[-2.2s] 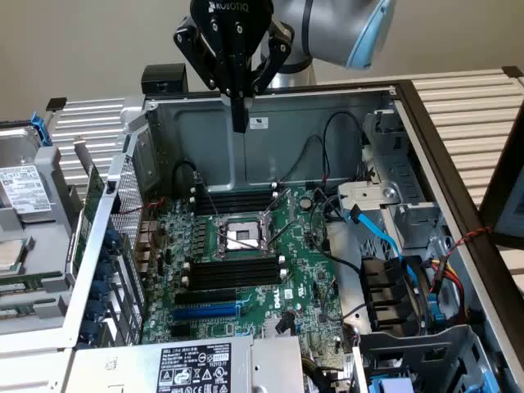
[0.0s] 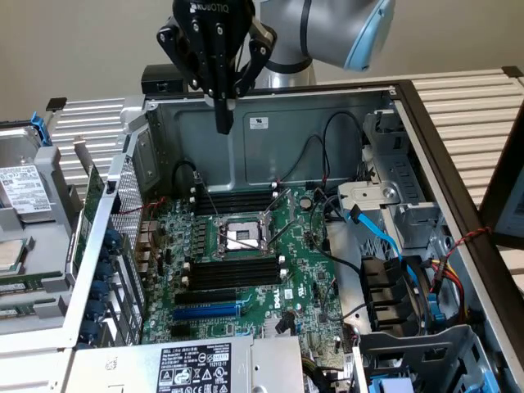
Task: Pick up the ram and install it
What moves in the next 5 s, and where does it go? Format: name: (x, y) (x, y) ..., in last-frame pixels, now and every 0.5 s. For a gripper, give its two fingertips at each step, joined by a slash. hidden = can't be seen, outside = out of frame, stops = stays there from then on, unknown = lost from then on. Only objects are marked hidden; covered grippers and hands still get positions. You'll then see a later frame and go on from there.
black two-finger gripper: (220, 133)/(227, 134) (200, 134)/(207, 136) (180, 136)/(186, 137) (161, 137)/(166, 139) (141, 139)/(147, 141) (120, 141)/(126, 142) (101, 143)/(108, 144) (83, 145)/(89, 146) (64, 148)/(71, 149) (45, 151)/(52, 152) outside

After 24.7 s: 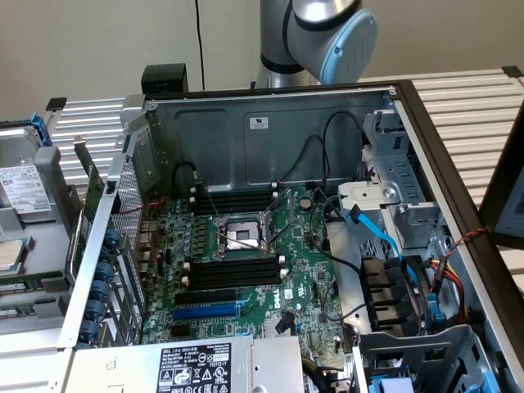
black two-finger gripper: outside outside (1, 271)/(6, 251) (2, 276)/(8, 256) (4, 280)/(10, 260) (6, 285)/(12, 264) (8, 290)/(14, 270) (10, 296)/(16, 275) (12, 301)/(18, 281) (14, 307)/(20, 287) (16, 312)/(23, 290)

